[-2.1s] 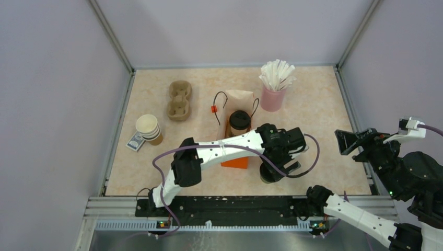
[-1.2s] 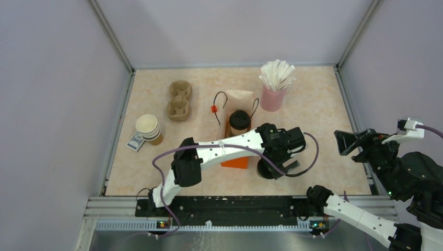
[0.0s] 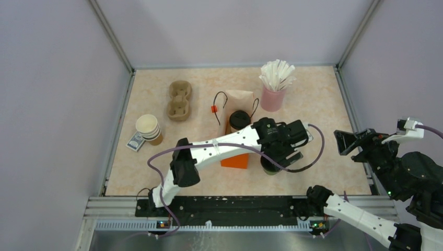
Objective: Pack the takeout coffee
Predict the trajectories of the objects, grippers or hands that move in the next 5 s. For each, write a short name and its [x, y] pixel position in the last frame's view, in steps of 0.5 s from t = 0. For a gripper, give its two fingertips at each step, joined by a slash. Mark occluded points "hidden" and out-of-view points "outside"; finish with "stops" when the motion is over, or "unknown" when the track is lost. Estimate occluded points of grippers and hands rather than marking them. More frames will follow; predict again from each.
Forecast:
green cup with black lid: [271, 164] [270, 132] [266, 103] [241, 101] [232, 109] [232, 111] [231, 112] [220, 102] [235, 96] [236, 111] [235, 121]
orange paper bag: [236, 130] [236, 130] [236, 130] [236, 130] [236, 130] [236, 130] [236, 130] [235, 130] [243, 123] [242, 130] [243, 138]
brown cup with black lid: [239, 123] [239, 123] [239, 123] [239, 123] [239, 123] [239, 123] [239, 123] [242, 124] [251, 120] [250, 129] [250, 137]
robot's left gripper: [268, 151]/[279, 168] [276, 127]/[290, 144] [243, 97]/[262, 112] [211, 98]/[232, 112] [209, 103]/[229, 118] [211, 105]/[230, 121] [209, 106]/[228, 122] [204, 101]/[223, 116] [213, 90]/[230, 106] [218, 99]/[231, 118] [219, 107]/[231, 127]
robot's right gripper: [336, 129]/[354, 131] [322, 129]/[337, 131] [293, 113]/[308, 116] [279, 79]/[292, 82] [254, 69]/[261, 68] [239, 89]/[244, 85] [238, 93]/[243, 88] [242, 92]/[242, 92] [263, 100]/[263, 100] [264, 113]/[264, 113] [270, 122]/[270, 122]

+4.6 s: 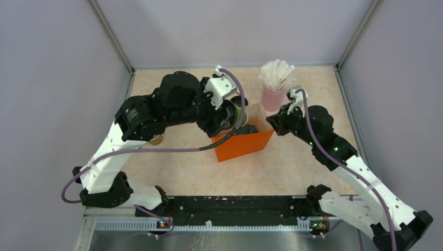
green cup with black lid: [235, 116] [235, 123] [235, 135] [242, 145] [239, 150] [237, 155] [235, 155] [235, 155] [239, 144] [246, 141] [255, 145]
orange paper bag: [242, 133] [244, 139] [242, 141] [240, 144] [239, 148] [237, 151] [237, 151] [237, 151] [237, 146] [243, 145] [251, 147]
robot's left gripper: [217, 104]/[229, 124] [216, 110]/[228, 130] [219, 123]/[230, 141] [230, 134]/[238, 152] [231, 136]/[240, 155] [231, 138]/[239, 156] [227, 138]/[236, 157] [226, 138]/[234, 157] [225, 132]/[234, 151] [233, 122]/[244, 140] [241, 130]/[252, 147]
robot's right gripper: [267, 117]/[267, 117] [271, 123]/[271, 123] [271, 124]/[271, 124] [269, 119]/[276, 116] [259, 119]/[267, 115] [250, 104]/[258, 99] [244, 107]/[249, 102] [239, 115]/[244, 110] [245, 109]/[245, 109] [272, 117]/[272, 117] [280, 129]/[280, 129]

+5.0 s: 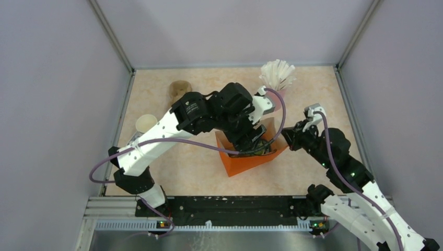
robot's left gripper: [242, 131]/[253, 148] [238, 144]/[249, 161] [241, 147]/[250, 165] [242, 147]/[250, 166] [239, 142]/[247, 161] [239, 134]/[246, 153] [236, 136]/[242, 155] [233, 138]/[239, 156] [233, 138]/[239, 156] [231, 139]/[236, 157] [231, 141]/[236, 158]
robot's right gripper: [280, 129]/[280, 129] [283, 134]/[283, 134] [281, 137]/[283, 137] [274, 125]/[281, 123] [273, 117]/[273, 117] [274, 120]/[274, 120] [273, 125]/[273, 125] [270, 130]/[273, 130] [270, 133]/[270, 133] [270, 135]/[270, 135] [269, 138]/[269, 138]

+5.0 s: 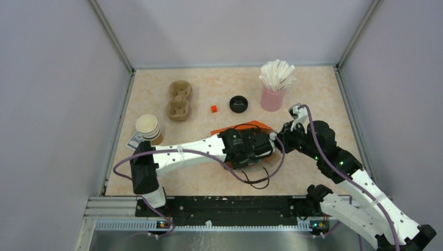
robot's left gripper: [231, 140]/[236, 158] [229, 137]/[235, 154] [230, 134]/[237, 151] [229, 134]/[234, 153] [231, 133]/[232, 151] [229, 129]/[230, 147] [230, 128]/[231, 146] [230, 129]/[230, 146] [230, 130]/[229, 147] [231, 129]/[230, 146] [232, 128]/[232, 145]

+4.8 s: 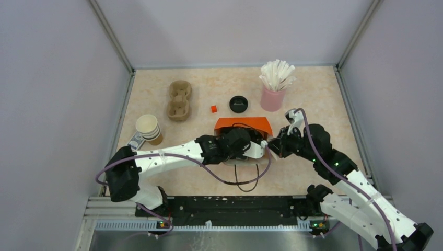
robot's left gripper: [232, 128]/[232, 145] [232, 128]/[232, 145] [231, 128]/[232, 145] [230, 128]/[232, 145] [231, 127]/[232, 144] [231, 129]/[232, 146] [231, 128]/[232, 149] [233, 127]/[235, 148] [235, 131]/[237, 148] [240, 141]/[240, 145] [243, 139]/[245, 153]

